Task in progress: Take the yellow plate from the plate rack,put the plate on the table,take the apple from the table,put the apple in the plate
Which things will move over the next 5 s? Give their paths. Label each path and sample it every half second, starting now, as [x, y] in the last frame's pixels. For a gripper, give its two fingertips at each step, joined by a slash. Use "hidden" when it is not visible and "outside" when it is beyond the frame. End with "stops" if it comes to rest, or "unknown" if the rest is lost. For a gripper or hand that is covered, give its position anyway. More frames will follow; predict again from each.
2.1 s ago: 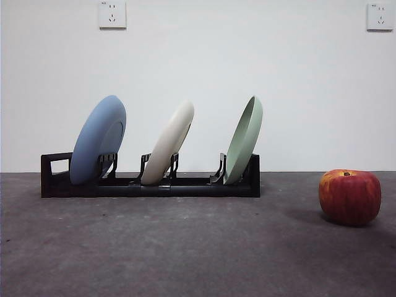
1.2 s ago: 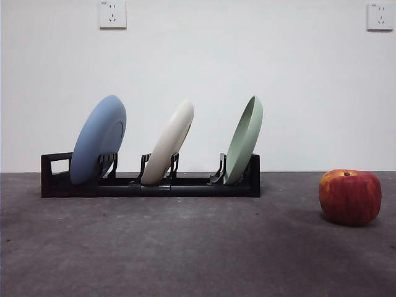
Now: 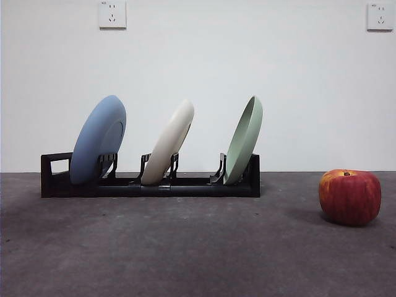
pale yellow plate: [168, 142] [168, 142] [168, 142] [168, 142] [168, 142] [169, 141] [170, 137] [172, 101] [145, 19] [158, 75] [165, 191]
left gripper: outside outside [137, 41]/[171, 22] [156, 92]/[191, 86] [169, 112]/[194, 110] [179, 115]/[192, 114] [185, 117]/[189, 116] [184, 70]/[188, 70] outside [170, 55]/[172, 59] [178, 196]/[179, 203]

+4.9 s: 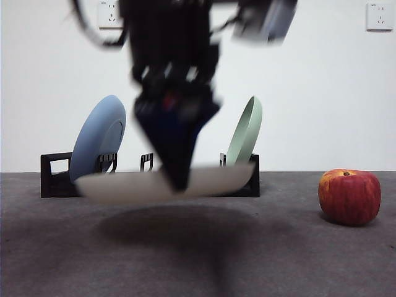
pale yellow plate: [165, 184] [164, 220] [164, 226] stops
red apple: [350, 197] [350, 197] [350, 197] [350, 197] [350, 197] [350, 197] [347, 193] [235, 97] [187, 169] [182, 200] [180, 200]
left gripper: [179, 184]/[180, 191] [174, 239]/[175, 249] [189, 222]/[191, 239] [204, 176]/[213, 193] outside outside outside outside outside outside outside
right gripper: outside outside outside outside [336, 116]/[391, 121] [315, 197]/[379, 196] [319, 194]/[370, 191] [211, 94]/[257, 102] [159, 169]/[212, 167] [151, 202]/[209, 195] [164, 145]/[230, 154]

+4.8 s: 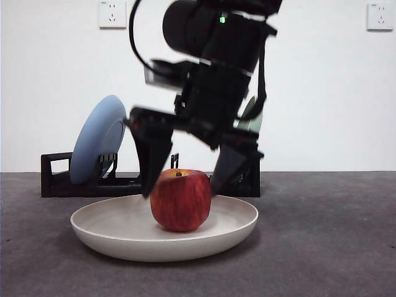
right gripper: [146, 197]/[212, 195] [194, 56]/[261, 83] outside outside outside outside outside outside outside outside outside

